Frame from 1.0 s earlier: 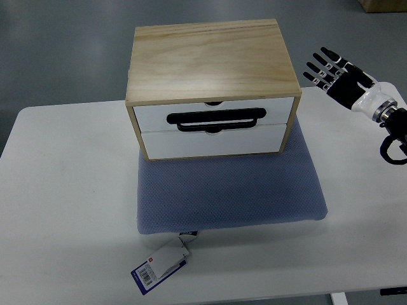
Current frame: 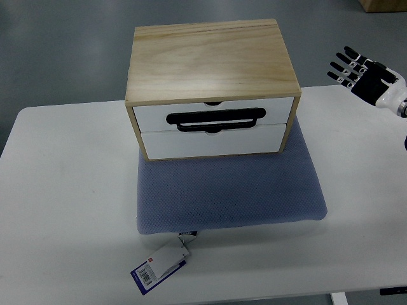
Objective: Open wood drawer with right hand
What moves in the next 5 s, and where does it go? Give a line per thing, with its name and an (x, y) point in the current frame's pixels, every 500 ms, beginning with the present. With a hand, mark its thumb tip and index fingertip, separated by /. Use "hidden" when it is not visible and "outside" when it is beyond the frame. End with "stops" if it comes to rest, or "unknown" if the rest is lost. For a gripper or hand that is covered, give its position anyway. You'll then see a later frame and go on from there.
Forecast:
black and white robot hand: (394, 81)/(346, 48) (391, 44)/(386, 21) outside outside outside outside (237, 159)/(207, 129) (238, 154)/(211, 123) (238, 150)/(215, 118) (238, 153)/(216, 122) (239, 160)/(216, 130)

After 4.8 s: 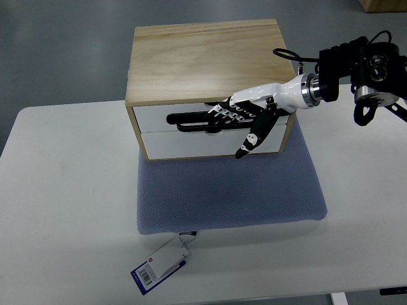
white top drawer with black handle: (214, 114) (215, 118) (216, 122) (216, 125) (217, 128) stops
black and white robot hand: (237, 157)/(214, 128) (242, 164)/(219, 132) (247, 171)/(224, 137) (253, 177)/(229, 141) (259, 182)/(232, 145) (266, 187)/(236, 149) (266, 185)/(237, 148) (268, 160)/(242, 124) (307, 90)/(298, 68) (346, 19)/(354, 12) (340, 34)/(352, 32)

